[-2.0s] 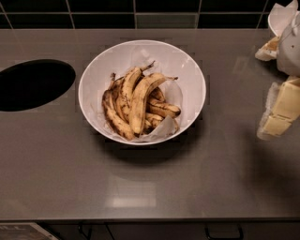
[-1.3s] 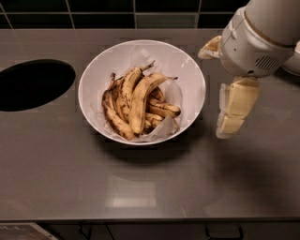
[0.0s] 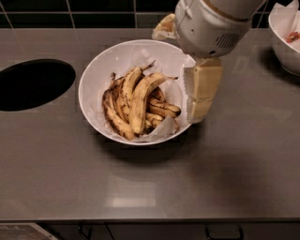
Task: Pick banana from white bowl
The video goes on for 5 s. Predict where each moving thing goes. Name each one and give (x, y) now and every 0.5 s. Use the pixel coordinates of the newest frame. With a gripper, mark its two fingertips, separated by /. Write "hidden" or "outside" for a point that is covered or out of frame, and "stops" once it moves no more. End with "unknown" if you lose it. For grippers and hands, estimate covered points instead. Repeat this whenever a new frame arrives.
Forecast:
robot gripper: (153, 37)/(192, 122) (138, 43)/(181, 124) (135, 45)/(178, 125) (125, 37)/(170, 117) (116, 37)/(160, 116) (108, 39)/(150, 117) (104, 45)/(146, 122) (103, 53)/(145, 128) (105, 56)/(145, 132) (99, 62)/(143, 132) (100, 69)/(143, 131)

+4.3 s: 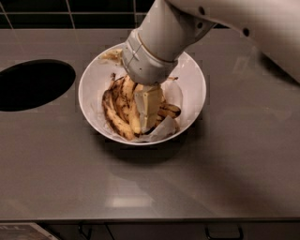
ripe yellow banana: (143, 97) (143, 97) (142, 97) (142, 96) (141, 96) (141, 96) (141, 96) (141, 96) (142, 95) (144, 94) (146, 91)
robot gripper: (100, 60)/(143, 132) (99, 67)/(143, 131) (101, 75)/(142, 130) (111, 84)/(141, 126) (120, 92)/(140, 121) (120, 95)/(141, 123) (116, 96)/(139, 123) (116, 100)/(136, 122) (117, 104)/(132, 120) (118, 102)/(131, 118) (120, 96)/(133, 113)

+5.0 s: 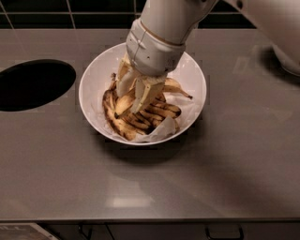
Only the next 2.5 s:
ripe yellow banana: (146, 91) (146, 90) (142, 86) (131, 86) (120, 85) (112, 85)
robot gripper: (120, 96)/(133, 113) (119, 85)/(133, 103) (116, 76)/(132, 95) (112, 65)/(129, 85) (108, 54)/(127, 74) (106, 47)/(126, 67)

